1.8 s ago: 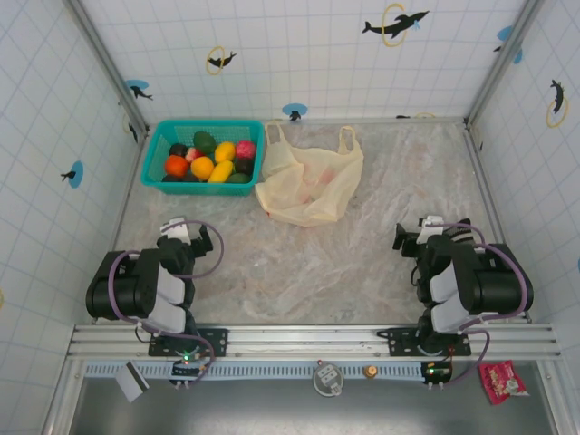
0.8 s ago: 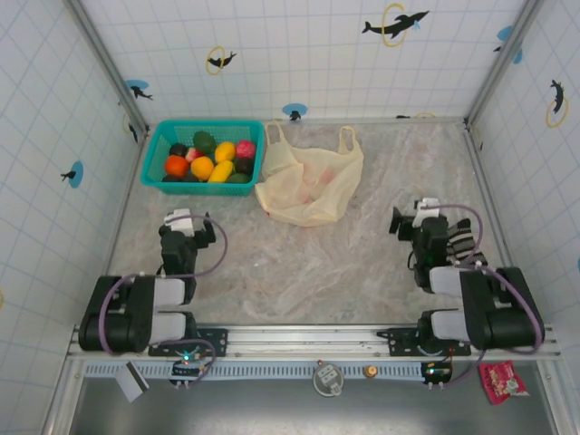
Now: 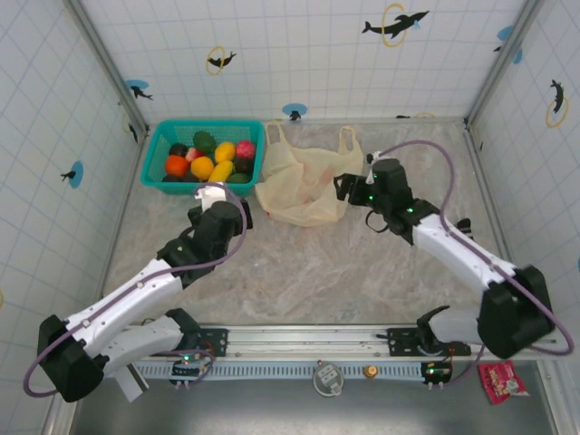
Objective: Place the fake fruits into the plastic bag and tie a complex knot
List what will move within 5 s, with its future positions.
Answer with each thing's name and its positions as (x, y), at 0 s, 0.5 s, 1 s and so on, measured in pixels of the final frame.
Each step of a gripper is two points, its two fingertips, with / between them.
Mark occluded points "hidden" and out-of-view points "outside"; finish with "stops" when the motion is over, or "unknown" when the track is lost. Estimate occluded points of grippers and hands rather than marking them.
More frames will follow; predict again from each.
translucent beige plastic bag: (309, 182) (325, 170) (341, 158) (346, 152) (330, 157) (320, 168) (319, 175) (319, 175) (327, 155) (317, 161) (306, 168)
robot's left gripper: (207, 205)/(242, 200) (209, 210)/(243, 208) (203, 208)/(237, 204) (216, 192)/(249, 187) (221, 151)/(255, 153) (208, 138)/(242, 145) (210, 133)/(242, 144) (228, 120)/(240, 125) (249, 119)/(249, 119) (246, 166)/(246, 166) (237, 150)/(237, 150)
robot's right gripper: (337, 178)/(365, 183) (330, 178)/(342, 184) (358, 163)/(358, 163) (363, 147)/(363, 147) (356, 157)/(356, 157) (352, 169)/(352, 169) (351, 173)/(351, 173) (351, 175)/(351, 175) (364, 132)/(364, 132) (327, 132)/(340, 126) (321, 152)/(339, 150)

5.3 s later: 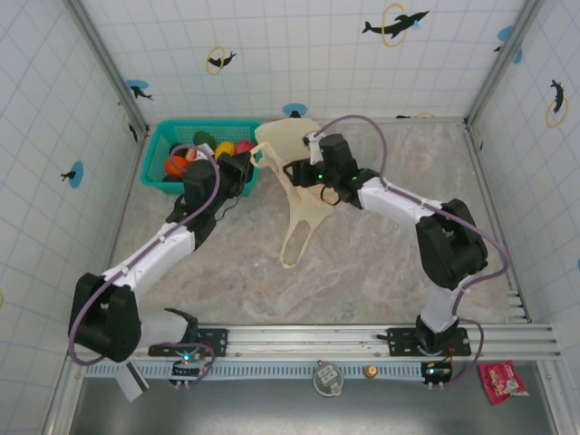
translucent beige plastic bag: (300, 172) (308, 180) (319, 187) (324, 188) (323, 182) (321, 182) (320, 183) (321, 183) (316, 190) (310, 202) (310, 210)
robot's left gripper: (248, 153)/(248, 153) (246, 166)/(246, 166) (246, 176)/(251, 173) (248, 176)/(263, 175) (281, 206)/(298, 214) (269, 186)/(291, 192) (272, 175)/(289, 180) (279, 176)/(279, 176) (268, 185)/(268, 185) (244, 218)/(244, 218) (229, 233)/(229, 233)
robot's right gripper: (285, 168)/(304, 163) (289, 186)/(291, 185) (301, 193)/(301, 193) (308, 192)/(308, 192) (309, 182)/(309, 182) (306, 181)/(306, 181) (305, 182)/(305, 182) (304, 183)/(304, 183) (304, 196)/(316, 191) (286, 173)/(296, 169) (258, 155)/(268, 158)

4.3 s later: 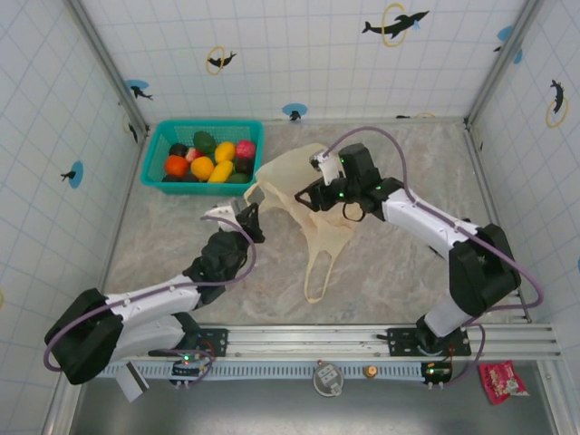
translucent beige plastic bag: (309, 198) (311, 208) (308, 213) (305, 219) (285, 220) (252, 215) (248, 214) (250, 213) (251, 212) (255, 211) (273, 203)
teal plastic basket: (203, 157) (203, 157) (209, 154) (214, 151) (245, 140) (341, 144) (401, 174) (423, 179) stops
long yellow mango: (220, 173) (220, 173) (225, 170) (231, 166) (258, 157) (344, 163) (391, 197) (408, 201) stops
yellow-orange round fruit: (202, 168) (202, 168) (207, 165) (212, 162) (240, 151) (334, 150) (387, 178) (409, 183) (417, 183) stops
robot's left gripper: (256, 204)/(256, 204) (232, 229)/(232, 229) (228, 234)/(228, 234) (224, 224)/(224, 224) (203, 209)/(203, 209) (175, 199)/(175, 199) (179, 195)/(179, 195) (184, 193)/(184, 193) (185, 187)/(185, 187) (186, 183)/(187, 183) (195, 175)/(195, 175)
robot's right gripper: (297, 197)/(310, 188) (265, 158)/(275, 159) (257, 155)/(263, 158) (257, 148)/(258, 149) (297, 135)/(298, 136) (396, 159)/(396, 161) (438, 217)/(438, 219) (449, 217)/(453, 242) (429, 209)/(438, 217) (396, 206)/(396, 206) (290, 216)/(291, 215)

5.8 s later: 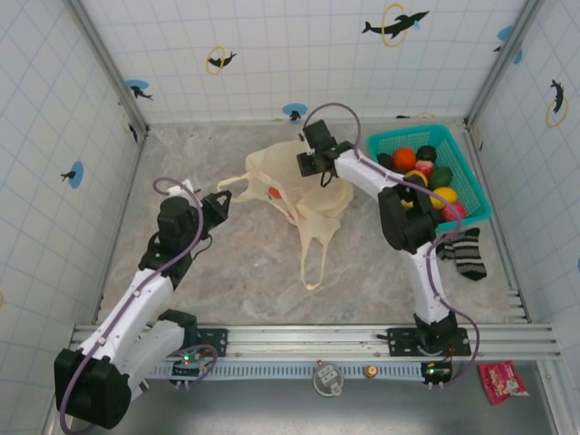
translucent beige plastic bag: (301, 191) (295, 195) (291, 200) (294, 200) (300, 194) (301, 193) (304, 194) (307, 194) stops
robot's left gripper: (229, 192)/(229, 192) (226, 208)/(226, 208) (227, 207)/(227, 207) (215, 204)/(215, 204) (216, 211)/(216, 211) (261, 231)/(261, 231) (277, 229)/(277, 229) (282, 222)/(282, 222) (281, 220)/(281, 220) (278, 217)/(278, 217) (277, 217)/(277, 217)
robot's right gripper: (302, 165)/(318, 161) (281, 202)/(304, 191) (261, 200)/(280, 190) (289, 212)/(295, 209) (302, 147)/(304, 146) (306, 155)/(306, 154) (309, 186)/(321, 169) (345, 158)/(361, 151) (404, 170)/(421, 183) (411, 188)/(416, 211) (412, 191)/(414, 209)

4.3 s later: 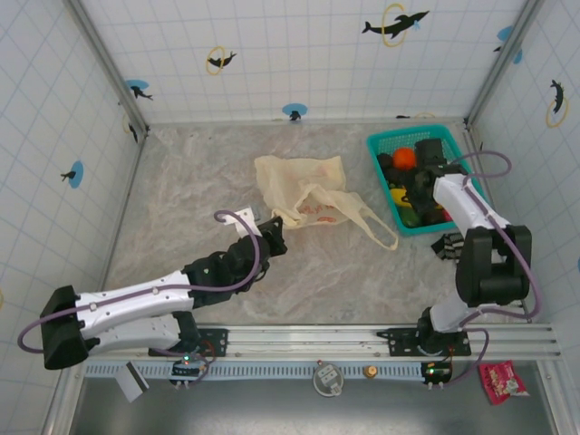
translucent beige plastic bag: (309, 193) (309, 190) (309, 190) (305, 189) (305, 191) (298, 189) (292, 191) (282, 188) (290, 201) (296, 204) (298, 205)
long yellow mango: (409, 198) (407, 198) (406, 195) (407, 182) (367, 174) (324, 191) (297, 201) (293, 206) (296, 215) stops
robot's left gripper: (280, 219)/(280, 219) (278, 217)/(278, 217) (277, 216)/(277, 216) (271, 214)/(271, 214) (268, 213)/(268, 213) (268, 212)/(268, 212) (275, 201)/(275, 201) (254, 166)/(254, 166) (274, 181)/(274, 181) stops
robot's right gripper: (405, 184)/(417, 204) (415, 189)/(417, 212) (413, 190)/(415, 206) (426, 176)/(428, 188) (381, 157)/(388, 162) (317, 188)/(325, 186) (293, 193)/(301, 189) (291, 196)/(313, 180) (283, 199)/(304, 179) (310, 187)/(325, 176) (363, 156)/(378, 156)

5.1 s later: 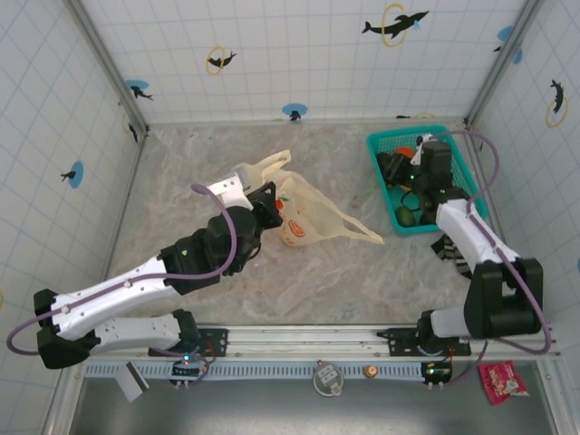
translucent beige plastic bag: (298, 205) (298, 205) (298, 205) (298, 205) (298, 205) (294, 205) (292, 204) (286, 202) (285, 201) (291, 202) (293, 202)
yellow-orange round fruit: (412, 181) (412, 181) hidden hidden (347, 193) (328, 213) (311, 206) (291, 190) hidden hidden hidden
robot's left gripper: (273, 185)/(273, 185) (273, 185)/(273, 185) (273, 184)/(273, 184) (273, 184)/(273, 184) (272, 185)/(272, 185) (268, 184)/(268, 184) (270, 185)/(270, 185) (263, 183)/(263, 183) (259, 183)/(259, 183) (267, 187)/(267, 187) (269, 187)/(269, 186)
robot's right gripper: (385, 159)/(401, 165) (406, 165)/(428, 177) (400, 177)/(421, 187) (402, 172)/(422, 181) (343, 178)/(364, 175) (316, 225)/(332, 212) (295, 204)/(313, 194) (263, 201)/(284, 196) (278, 187)/(292, 183) (315, 165)/(326, 161) (387, 152)/(401, 160)

